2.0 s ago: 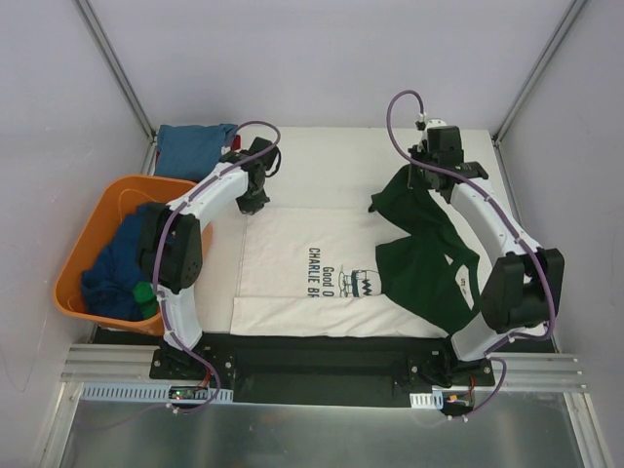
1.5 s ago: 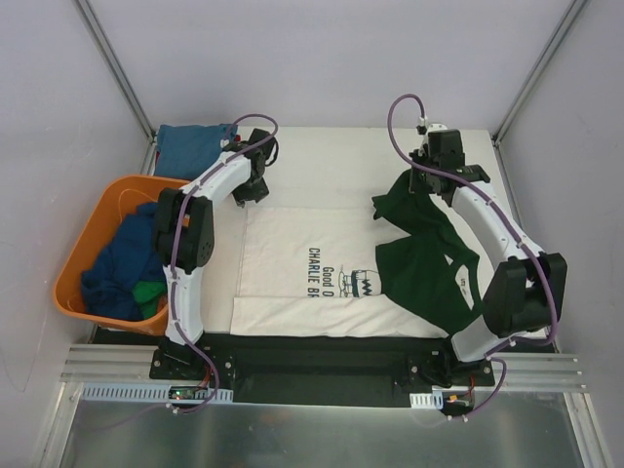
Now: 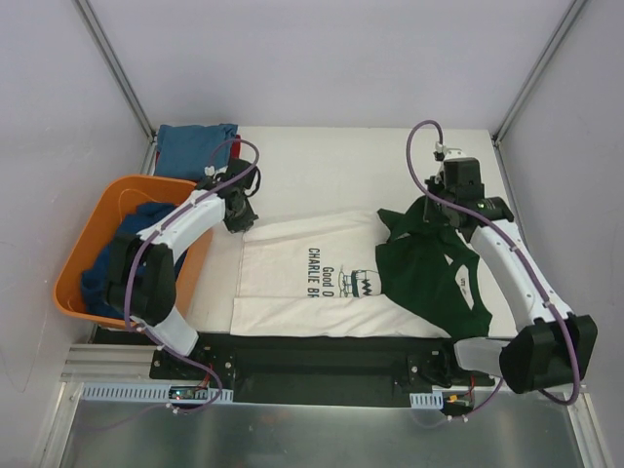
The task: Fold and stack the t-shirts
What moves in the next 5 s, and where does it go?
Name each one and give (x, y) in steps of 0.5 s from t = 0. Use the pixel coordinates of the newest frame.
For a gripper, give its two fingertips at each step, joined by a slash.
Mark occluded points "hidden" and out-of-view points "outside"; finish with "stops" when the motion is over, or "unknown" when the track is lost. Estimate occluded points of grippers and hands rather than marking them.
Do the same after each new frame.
white and green t-shirt: (362, 273) (362, 286) (362, 292) (362, 292) (362, 292) (362, 292) (368, 297) (370, 298) (366, 289) (355, 264) (344, 254)
robot's left gripper: (245, 228)/(245, 227) (240, 243)/(241, 242) (237, 246)/(238, 246) (235, 258)/(238, 257) (225, 268)/(257, 255) (251, 263)/(284, 254) (255, 276)/(287, 268) (255, 275)/(287, 268) (253, 274)/(285, 266) (253, 274)/(285, 265) (255, 304)/(287, 293)
robot's right gripper: (426, 211)/(427, 211) (447, 248)/(447, 248) (452, 272)/(453, 272) (450, 288)/(456, 289) (444, 287)/(483, 295) (397, 256)/(429, 268) (408, 289)/(437, 308) (437, 297)/(465, 323) (414, 260)/(443, 279) (392, 223)/(417, 241) (370, 172)/(394, 184)

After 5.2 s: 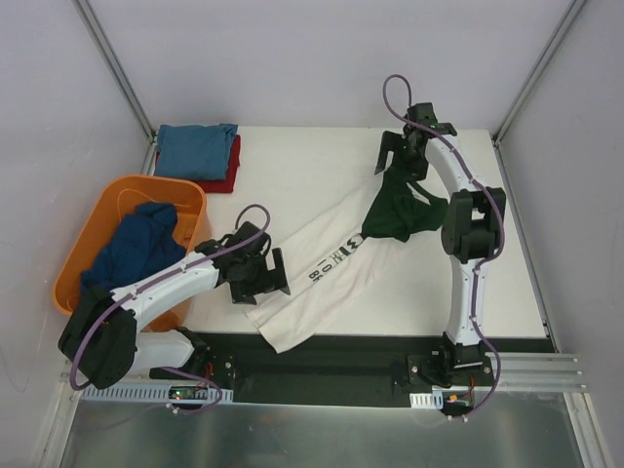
robot's left gripper: (257, 301)/(289, 291) (263, 284)/(295, 276) (259, 296)/(291, 291) stops
robot's right gripper: (377, 173)/(404, 180) (389, 205)/(420, 202) (394, 213)/(425, 211) (414, 211)/(445, 212) (438, 218)/(470, 227) (397, 194)/(423, 192) (413, 200)/(416, 200) (436, 209)/(441, 209) (428, 195)/(455, 201) (396, 236)/(411, 241) (394, 238)/(406, 243)

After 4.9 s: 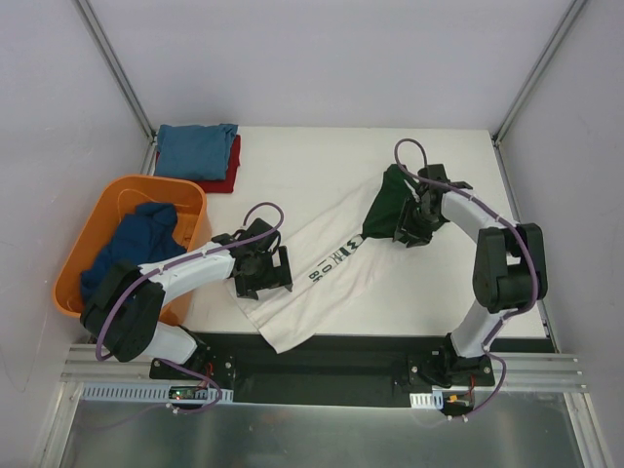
white and green t-shirt: (340, 253) (340, 253) (340, 253) (338, 253) (338, 254) (339, 253) (345, 236) (364, 218) stops
robot's left gripper: (258, 297)/(291, 289) (258, 296)/(291, 289) (258, 296)/(291, 289) (258, 297)/(290, 289) (257, 297)/(290, 290) (258, 297)/(290, 292) (284, 294)/(316, 289) (342, 293)/(375, 289) (331, 283)/(365, 283) (287, 297)/(315, 294) (302, 299)/(312, 298)
robot's right gripper: (394, 239)/(407, 245) (397, 235)/(406, 239) (407, 239)/(407, 239) (409, 244)/(418, 248) (377, 232)/(407, 242) (368, 247)/(396, 259) (371, 205)/(398, 216) (374, 177)/(399, 188) (405, 201)/(434, 213) (397, 291)/(422, 305) (399, 307)/(407, 312)

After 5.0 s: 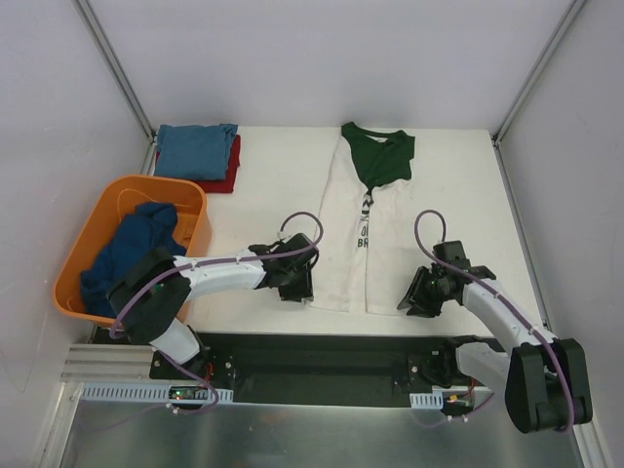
white and green t-shirt: (364, 218) (365, 228) (358, 246) (359, 228) (358, 214) (358, 208) stops
robot's left gripper: (302, 299)/(312, 298) (314, 312)/(315, 311) (311, 328)/(312, 328) (324, 281)/(324, 281) (322, 232)/(323, 232) (322, 209)/(322, 209) (323, 206)/(325, 205) (301, 214)/(328, 204) (285, 260)/(313, 252) (299, 265)/(314, 258) (313, 259)/(314, 259)
robot's right gripper: (399, 307)/(407, 312) (397, 322)/(397, 322) (399, 333)/(399, 333) (397, 290)/(397, 290) (399, 234)/(399, 234) (396, 211)/(396, 211) (397, 207)/(398, 207) (393, 197)/(417, 213) (394, 253)/(419, 267) (392, 255)/(417, 271) (392, 261)/(407, 272)

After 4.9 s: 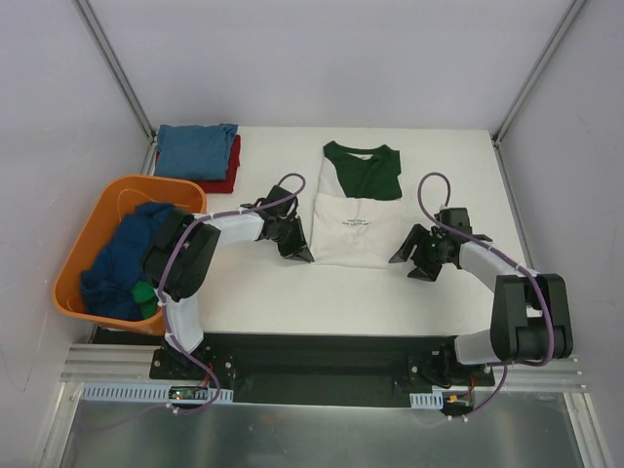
white and green t-shirt: (358, 207) (357, 207) (349, 237) (349, 262) (350, 264) (351, 252) (349, 247) (348, 246) (348, 246) (346, 248) (343, 248)
robot's left gripper: (313, 259)/(314, 259) (312, 259)/(313, 259) (300, 286)/(300, 285) (293, 265)/(294, 265) (293, 230)/(294, 230) (298, 209)/(299, 208) (300, 209)/(300, 209) (284, 212)/(311, 201) (309, 259)/(338, 253) (303, 268)/(332, 261) (279, 244)/(311, 237)
robot's right gripper: (391, 260)/(408, 273) (399, 267)/(399, 267) (398, 286)/(398, 286) (412, 279)/(412, 279) (412, 238)/(412, 238) (408, 215)/(408, 215) (396, 211)/(397, 211) (390, 202)/(414, 218) (366, 241)/(390, 255) (367, 255)/(392, 269) (413, 225)/(445, 234)

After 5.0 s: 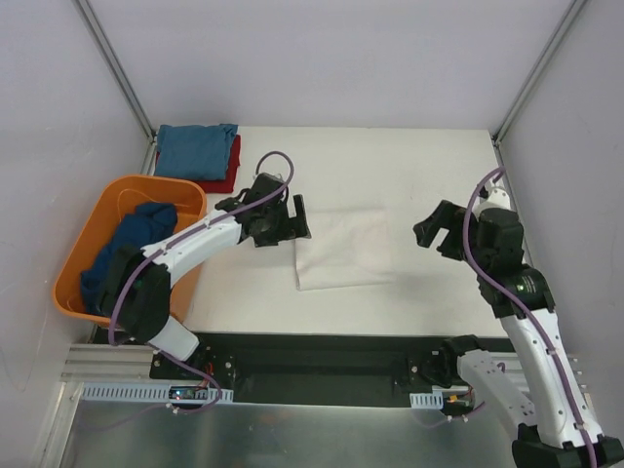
white and green t-shirt: (343, 248) (344, 247) (348, 245) (281, 197) (226, 160) (224, 143) (209, 133) (195, 135) (194, 145) stops
robot's left gripper: (279, 242)/(310, 235) (292, 252)/(313, 247) (314, 244)/(315, 243) (259, 177)/(260, 178) (216, 126)/(217, 127) (210, 110)/(212, 111) (181, 108)/(183, 108) (166, 119)/(168, 119) (141, 118)/(174, 124) (181, 89)/(217, 97) (272, 149)/(307, 156)
robot's right gripper: (416, 226)/(448, 236) (430, 247)/(465, 257) (425, 248)/(460, 256) (425, 247)/(460, 256) (427, 246)/(461, 255) (427, 246)/(461, 255) (427, 248)/(462, 258) (430, 249)/(465, 258) (429, 249)/(465, 258) (421, 247)/(455, 254) (419, 244)/(454, 251)

